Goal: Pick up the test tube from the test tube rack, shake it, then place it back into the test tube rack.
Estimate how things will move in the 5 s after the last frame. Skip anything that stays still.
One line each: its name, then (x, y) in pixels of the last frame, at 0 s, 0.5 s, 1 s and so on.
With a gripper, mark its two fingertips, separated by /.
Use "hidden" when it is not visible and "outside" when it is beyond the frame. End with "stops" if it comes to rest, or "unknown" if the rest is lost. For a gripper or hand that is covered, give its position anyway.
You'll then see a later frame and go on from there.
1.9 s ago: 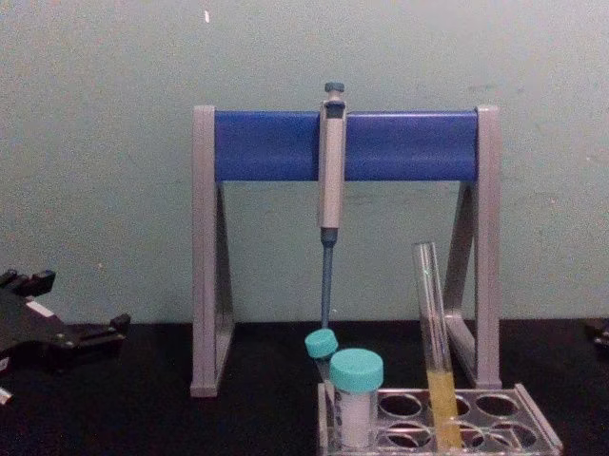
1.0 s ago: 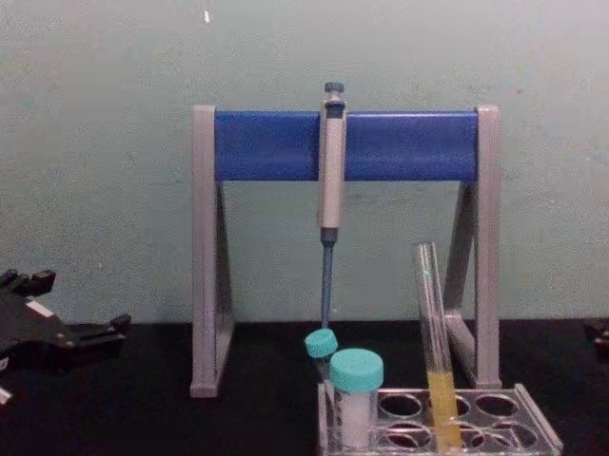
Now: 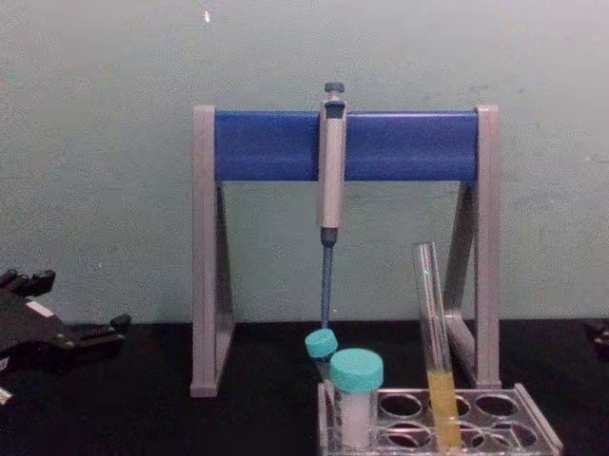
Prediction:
robot's right gripper: (591, 326)/outside (591, 326)/outside (591, 326)/outside (576, 327)/outside (518, 329)/(582, 297) (464, 345)/(521, 314) (417, 355)/(468, 321) (396, 343)/(445, 309) (399, 342)/(444, 311) (411, 334)/(434, 318) (419, 329)/(431, 321)

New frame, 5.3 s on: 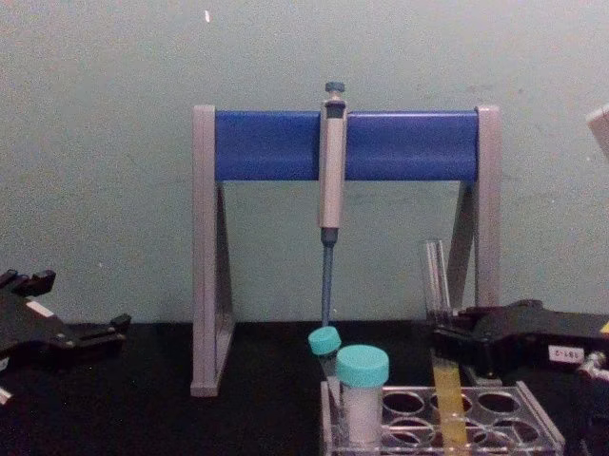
glass test tube with yellow liquid: (444, 355) (446, 337) (453, 279) (450, 218) (453, 184) (490, 198) (454, 207) (422, 191) (454, 193) (478, 196) (461, 198)
robot's right gripper: (418, 329)/(430, 321) (421, 311)/(433, 304) (431, 260)/(444, 254) (430, 165)/(443, 160) (423, 154)/(436, 149) (478, 170)/(492, 165) (416, 178)/(429, 172) (399, 161)/(413, 156) (422, 163)/(437, 159) (472, 173)/(486, 168) (444, 188)/(459, 183)

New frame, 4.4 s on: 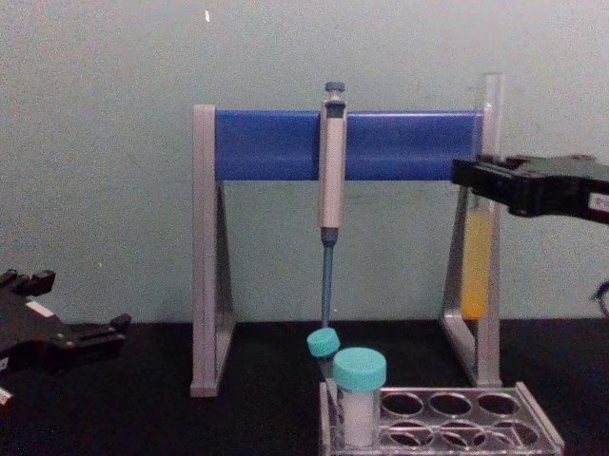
glass test tube with yellow liquid: (481, 196) (464, 197) (447, 199) (436, 201) (463, 203) (489, 218) (487, 235) (482, 228) (476, 221) (473, 216) (472, 218)
robot's right gripper: (458, 167)/(473, 162) (461, 189)/(475, 184) (390, 170)/(404, 166) (418, 173)/(432, 169) (432, 173)/(447, 170) (482, 187)/(497, 182) (425, 207)/(440, 202) (391, 191)/(405, 186) (446, 187)/(461, 183) stops

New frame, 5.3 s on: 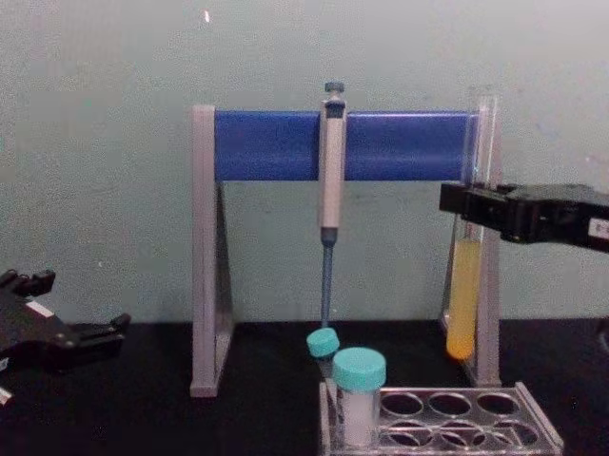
glass test tube with yellow liquid: (471, 222) (465, 259) (460, 288) (455, 313) (453, 339) (452, 359) (449, 359) stops
robot's right gripper: (448, 193)/(463, 190) (439, 238)/(455, 234) (436, 249)/(451, 243) (432, 280)/(447, 273) (431, 309)/(446, 302) (432, 333)/(446, 326) (430, 336)/(445, 329) (419, 341)/(451, 326) (406, 347)/(465, 319) (420, 345)/(481, 316) (518, 337)/(587, 312)

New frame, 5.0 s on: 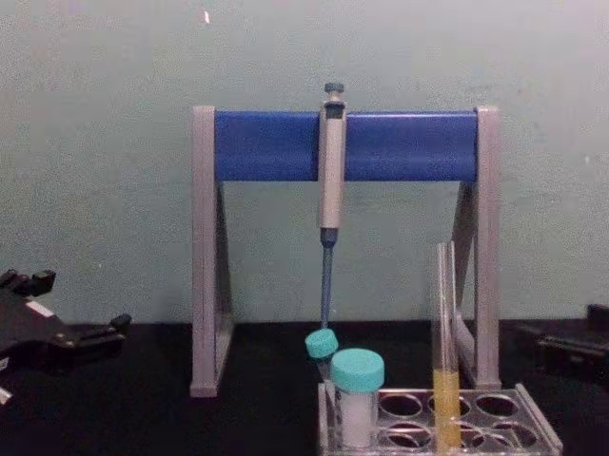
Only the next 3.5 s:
robot's right gripper: (518, 337)/(587, 312) (565, 354)/outside (558, 395)/outside stops

